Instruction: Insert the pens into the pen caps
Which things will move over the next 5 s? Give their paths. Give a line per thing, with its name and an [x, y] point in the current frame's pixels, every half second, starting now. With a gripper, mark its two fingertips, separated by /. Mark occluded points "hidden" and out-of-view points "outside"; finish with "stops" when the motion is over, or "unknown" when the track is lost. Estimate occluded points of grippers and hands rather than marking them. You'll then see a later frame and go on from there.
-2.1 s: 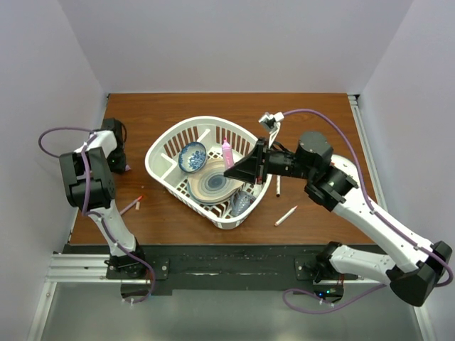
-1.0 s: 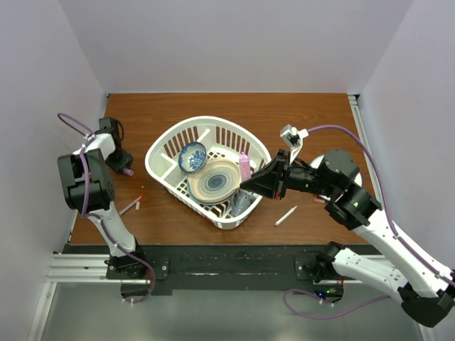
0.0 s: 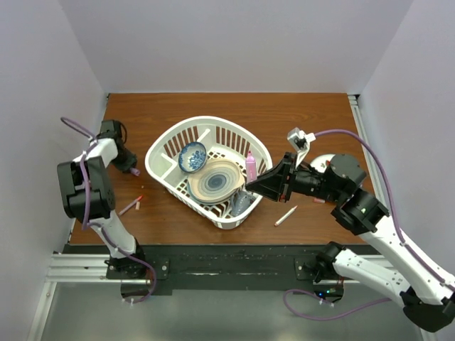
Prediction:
pink highlighter: [251, 168] [237, 169] [225, 171] [224, 172] [224, 171] [224, 171] [223, 174] [225, 176] [226, 178] [226, 180] [231, 168]
lilac highlighter cap: [134, 171] [180, 150] [217, 135] [220, 146] [220, 147] [220, 153] [221, 161] [222, 166] [222, 168] [222, 169] [228, 155]
robot's left gripper: [130, 170]/[133, 167] [152, 104]/[155, 102] [217, 125]/[217, 127] [220, 135]/[220, 137] [220, 136]/[220, 137] [221, 140]/[221, 142] [220, 150]/[220, 152] [223, 157]/[223, 158] [224, 162]/[224, 164] [225, 165]/[225, 167] [228, 149]/[230, 151]
robot's right gripper: [246, 185]/[247, 183] [229, 182]/[229, 181] [224, 190]/[224, 188] [222, 189]/[222, 187] [221, 188]/[222, 187] [221, 187]/[221, 186] [222, 190]/[223, 189] [224, 191]/[225, 190] [226, 193]/[227, 192] [227, 195]/[228, 193] [229, 185]/[229, 183]

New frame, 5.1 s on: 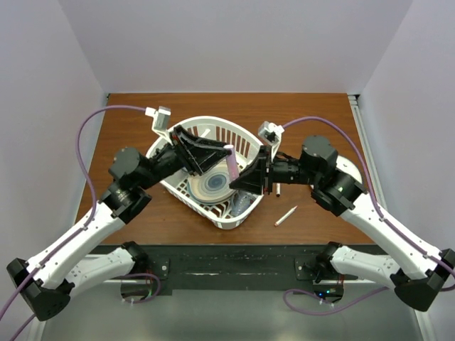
pink highlighter: [232, 166] [263, 157] [290, 160] [290, 181] stops
lilac highlighter cap: [230, 151] [263, 144] [291, 138] hidden hidden [291, 172] stops
white pen with orange tip: [286, 216] [286, 216] [286, 216] [286, 216] [286, 216] [286, 216] [286, 216] [286, 216] [287, 217] [289, 216] [285, 181]
robot's left gripper: [226, 144]/[230, 150] [191, 119]/[211, 125] [159, 143]/[187, 142] [148, 154]/[177, 152] [146, 153]/[175, 151] [146, 154]/[175, 153] [147, 155]/[175, 154] [145, 155]/[174, 154] [144, 155]/[173, 153] [149, 154]/[176, 154] [197, 146]/[215, 152]
robot's right gripper: [231, 183]/[231, 180] [260, 169]/[262, 168] [290, 178]/[293, 178] [288, 190]/[291, 190] [286, 189]/[293, 190] [288, 185]/[297, 187] [287, 197]/[295, 204] [288, 209]/[294, 216] [290, 211]/[296, 217] [295, 212]/[295, 213] [287, 170]/[288, 171]

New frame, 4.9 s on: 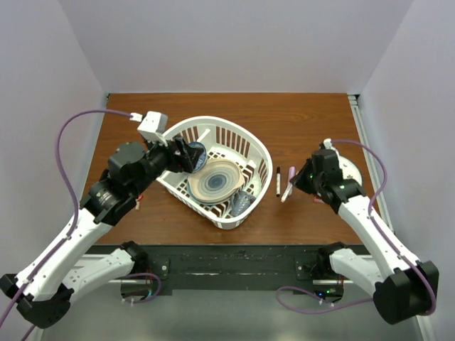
white pen with orange tip: [289, 189] [272, 156] [266, 153] [267, 151] [266, 147] [265, 144] [262, 145] [269, 144] [269, 153] [271, 158] [273, 158]
robot's left gripper: [182, 144]/[203, 149] [232, 163]/[242, 173] [253, 162]/[258, 171] [265, 172]/[265, 173] [266, 167]/[266, 168] [266, 166]/[266, 167] [263, 164]/[265, 172] [207, 132]/[226, 136] [117, 151]/[132, 134] [131, 208]/[139, 195] [132, 210]/[140, 200]
robot's right gripper: [293, 181]/[293, 181] [274, 149]/[275, 149] [268, 146]/[268, 146] [269, 146]/[269, 146] [264, 153]/[266, 153] [260, 151]/[261, 150] [257, 151]/[257, 151] [266, 147]/[266, 147] [265, 158]/[266, 158] [268, 164]/[268, 164] [271, 163]/[272, 163]

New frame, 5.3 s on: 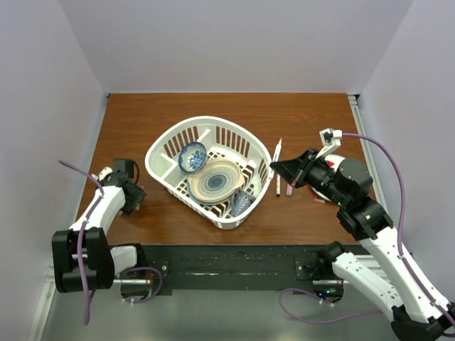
white pen with orange tip: [275, 158] [276, 158] [279, 158] [280, 158] [280, 158] [280, 158] [271, 158] [253, 160] [231, 168] [219, 171] [219, 171]
peach pen cap: [138, 206] [138, 206] [139, 206] [140, 206] [141, 205] [144, 201] hidden [151, 126] [190, 136] [214, 143] [215, 145]
robot's left gripper: [131, 210]/[139, 200] [133, 208]/[140, 201] [135, 206]/[140, 200] [136, 205]/[142, 200] [138, 204]/[142, 201] [141, 204]/[143, 202] [121, 165]/[123, 163] [143, 122]/[144, 121] [207, 132]/[208, 132] [214, 136]/[215, 136] [216, 139]/[216, 139]
robot's right gripper: [272, 163]/[273, 163] [273, 162]/[274, 162] [276, 162]/[276, 162] [276, 162]/[277, 162] [277, 162]/[277, 162] [278, 162]/[279, 162] [269, 162]/[270, 162] [251, 166]/[251, 165] [223, 179]/[223, 179] [218, 177]/[218, 176] [218, 176]/[219, 176]

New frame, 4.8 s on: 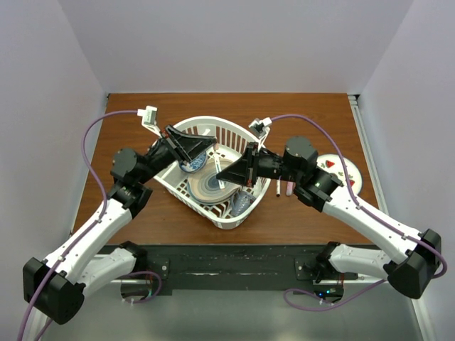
white pen with orange tip: [218, 170] [220, 172] [220, 171] [220, 171] [221, 171] [225, 173] [230, 171] [234, 165] stops
peach pen cap: [215, 145] [215, 144] [216, 146] [217, 148] [218, 151] [220, 156] [226, 154] [232, 147] stops
robot's left gripper: [215, 139]/[215, 139] [215, 137]/[215, 138] [213, 137]/[214, 137] [215, 139]/[215, 140] [217, 143]/[217, 143] [219, 150]/[219, 151] [222, 152]/[226, 155] [227, 153]/[229, 157] [236, 160]/[237, 162] stops
robot's right gripper: [218, 175]/[218, 175] [219, 178]/[219, 177] [220, 177]/[220, 176] [219, 177]/[219, 176] [220, 176]/[220, 176] [224, 177]/[224, 177] [232, 173]/[233, 172] [233, 171]/[234, 171] [231, 172]/[232, 172] [224, 179]/[226, 175] [223, 181]/[224, 179]

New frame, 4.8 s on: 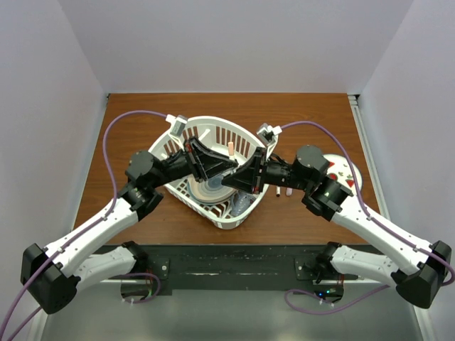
white pen with orange tip: [232, 166] [235, 166] [235, 169] [234, 173] [232, 175] [230, 178] [235, 172] [248, 162] [276, 154] hidden [286, 180]
peach pen cap: [231, 148] [233, 148] [233, 153] [231, 158] [227, 160] [224, 163] [231, 157] [247, 147] [275, 141] hidden hidden
robot's left gripper: [236, 162]/[236, 162] [232, 152]/[236, 161] [239, 141]/[241, 147] [237, 154]/[238, 155] [233, 155]/[233, 155] [233, 157]/[233, 157] [231, 150]/[231, 151] [234, 119]/[244, 129] [189, 127]/[212, 135] [158, 148]/[187, 152] [153, 149]/[182, 152]
robot's right gripper: [223, 180]/[223, 178] [224, 181]/[225, 179] [224, 183]/[225, 182] [224, 189]/[224, 187] [224, 187]/[224, 185] [223, 188]/[224, 186] [221, 184]/[221, 182] [238, 176]/[239, 174] [275, 166]/[278, 165] [290, 185]/[292, 186] [282, 188]/[286, 189]

